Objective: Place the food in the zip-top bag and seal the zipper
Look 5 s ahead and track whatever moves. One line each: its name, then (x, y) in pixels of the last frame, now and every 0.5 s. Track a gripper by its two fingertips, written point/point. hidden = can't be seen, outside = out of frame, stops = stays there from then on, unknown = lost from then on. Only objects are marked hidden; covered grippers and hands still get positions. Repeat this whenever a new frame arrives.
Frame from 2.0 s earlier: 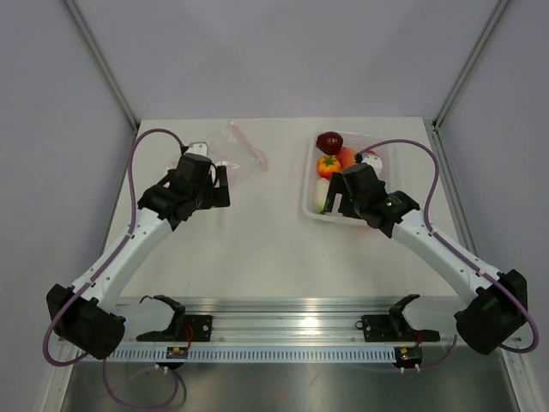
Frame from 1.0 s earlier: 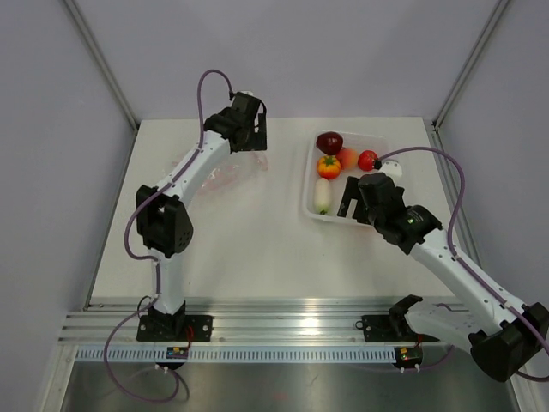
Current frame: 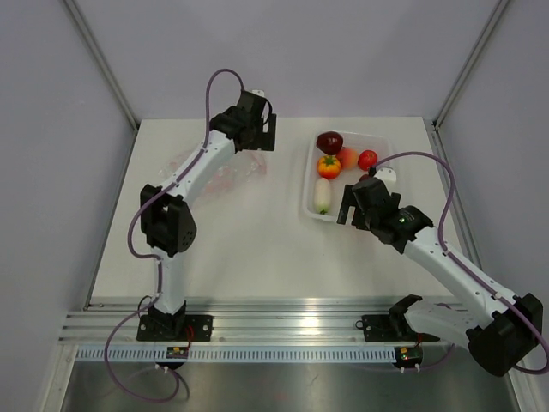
clear zip-top bag: (216, 161) (213, 165) (208, 174) (207, 175) (202, 177) (196, 179) (211, 177) (238, 188) (241, 186) stops
robot's left gripper: (238, 145)/(266, 147) (227, 174)/(252, 176) (232, 173)/(260, 177) (236, 159)/(259, 160) (229, 161)/(248, 162) (231, 170)/(231, 170) (236, 161)/(236, 161) (260, 181)/(260, 181) (265, 179)/(265, 179) (253, 180)/(253, 180) (261, 180)/(261, 180)
robot's right gripper: (343, 214)/(374, 219) (347, 215)/(377, 222) (342, 216)/(373, 222) (343, 215)/(373, 221) (342, 218)/(372, 223) (341, 219)/(372, 224) (330, 211)/(359, 216) (284, 193)/(308, 201) (268, 190)/(282, 198) (277, 193)/(277, 193) (296, 193)/(301, 194)

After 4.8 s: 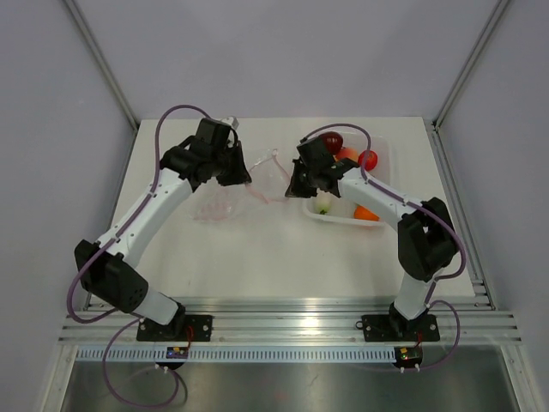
clear zip-top bag: (242, 188) (243, 182) (245, 180) (247, 180) (248, 180) (250, 181) (255, 180) (254, 182) (251, 183) (254, 181) (255, 180)
white radish with green leaves: (323, 196) (328, 198) (329, 198) (330, 198) (331, 197) (329, 187) (303, 199) (291, 187) (287, 184) (275, 183) (251, 185)
robot's left gripper: (251, 180)/(251, 180) (265, 175)/(265, 175) (266, 173)/(266, 173) (268, 172)/(268, 172) (269, 173)/(269, 173) (272, 175)/(272, 175) (276, 174)/(276, 174) (277, 178)/(277, 178) (277, 174)/(277, 174) stops
robot's right gripper: (288, 195)/(288, 195) (299, 185)/(319, 187) (330, 183)/(352, 187) (324, 202)/(344, 204) (327, 207)/(341, 209) (326, 199)/(341, 199) (302, 213)/(316, 211) (287, 201)/(301, 203) (281, 198)/(295, 202) (270, 184)/(290, 192) (290, 181)/(304, 186)

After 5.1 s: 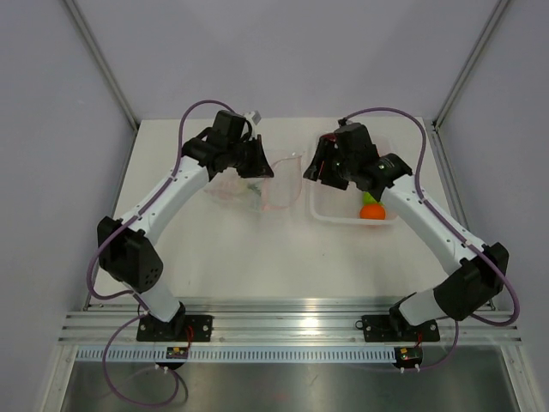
clear zip-top bag: (255, 180) (255, 180) (257, 180) (263, 179) (268, 177) stops
white radish with green leaves: (244, 185) (243, 185) (246, 187) (253, 190) (256, 189) (257, 188) (260, 187) (264, 184) (261, 184) stops
orange fruit: (372, 212) (372, 212) (370, 212) (366, 210) (363, 203) (337, 179) (294, 173) (250, 187) (238, 194) (232, 192) (232, 192)
robot's left gripper: (273, 174)/(273, 174) (272, 174)/(272, 174) (274, 175)/(274, 175) (283, 172)/(283, 172) (288, 166)/(288, 166) (291, 167)/(291, 167) (292, 168)/(292, 168) (291, 160)/(291, 160) (287, 161)/(287, 161) (285, 167)/(285, 167) (285, 167)/(285, 167)
robot's right gripper: (306, 175)/(323, 180) (351, 198)/(377, 202) (358, 211)/(385, 214) (356, 209)/(378, 212) (354, 198)/(376, 204) (331, 173)/(353, 180) (297, 164)/(321, 171) (315, 160)/(341, 166) (354, 184)/(382, 189) (357, 190)/(383, 193) (359, 194)/(378, 197)

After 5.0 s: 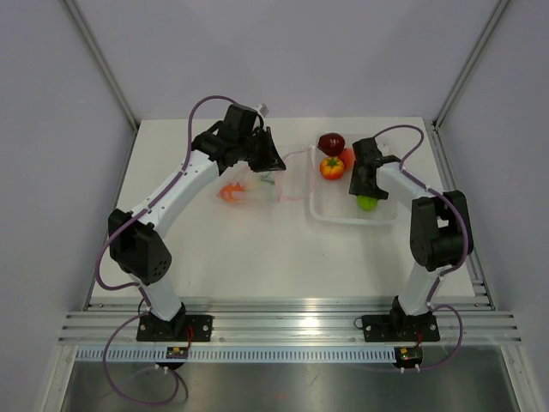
green fruit: (367, 200) (347, 181) (306, 187) (278, 189) (256, 189) (252, 189) stops
robot's right gripper: (359, 194)/(378, 197) (342, 173)/(362, 179) (296, 171)/(318, 175) (306, 158)/(334, 164) (338, 166)/(364, 175) (347, 176)/(373, 177) (354, 182)/(379, 178) (357, 181)/(382, 178) (364, 183)/(381, 182) (361, 180)/(383, 181) (357, 182)/(381, 182)

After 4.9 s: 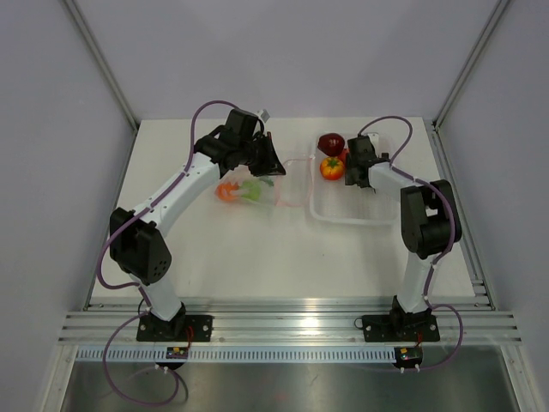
clear zip-top bag: (265, 181) (265, 181) (265, 181) (270, 176) (277, 177) (276, 176) (271, 175) stops
white radish with green leaves: (255, 185) (255, 185) (255, 185) (260, 183) (266, 183) (264, 183) (258, 181) (256, 181) stops
orange fruit: (227, 191) (227, 191) (227, 191) (234, 192) (241, 192) (242, 192) (235, 189) (233, 188) stops
green fruit: (250, 190) (250, 190) (250, 190) (257, 189) (263, 190) (264, 189) (258, 187) (256, 187) stops
small dark purple plum: (367, 180) (367, 180) (367, 181) (366, 177) (338, 176) (281, 182) (273, 180) stops
robot's left gripper: (285, 172)/(285, 172) (284, 172)/(284, 172) (284, 172)/(284, 172) (290, 164)/(290, 164) (299, 165)/(299, 165) (300, 163)/(300, 163) (292, 163)/(292, 163) (291, 164)/(291, 164) stops
robot's right gripper: (357, 181)/(380, 181) (358, 179)/(382, 178) (361, 178)/(378, 178) (363, 169)/(381, 173) (331, 167)/(349, 171) (304, 167)/(328, 171) (331, 154)/(358, 161) (332, 159)/(358, 166) (324, 165)/(348, 174) (324, 165)/(342, 173) (333, 175)/(353, 183)

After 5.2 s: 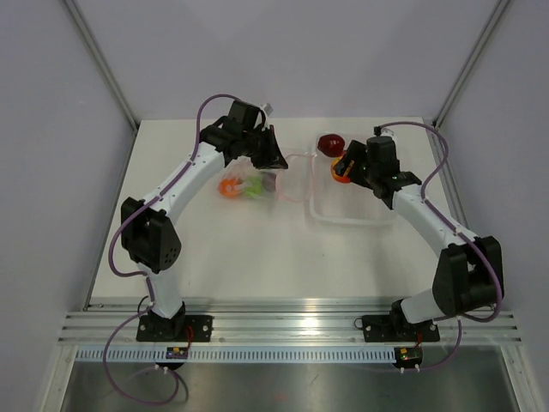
clear zip-top bag: (268, 177) (268, 176) (270, 173) (267, 172) (264, 171) (262, 170) stops
orange-red tomato with green stem: (343, 170) (318, 170) (298, 176) (285, 178) (282, 177) (280, 177) (278, 178) stops
dark red apple: (331, 144) (331, 144) (331, 144) (331, 144) hidden hidden hidden hidden hidden (318, 159) (293, 174)
robot's left gripper: (287, 166)/(287, 166) (287, 164)/(287, 164) (288, 160)/(288, 160) (284, 157)/(284, 157) (280, 155)/(280, 155) (277, 155)/(277, 155) stops
robot's right gripper: (337, 167)/(357, 176) (306, 170)/(327, 175) (293, 166)/(318, 172) (325, 150)/(351, 159) (327, 148)/(354, 147) (329, 157)/(350, 139) (324, 159)/(342, 139) (324, 158)/(339, 141) (327, 166)/(344, 151) (309, 176)/(331, 163) (287, 188)/(307, 177)

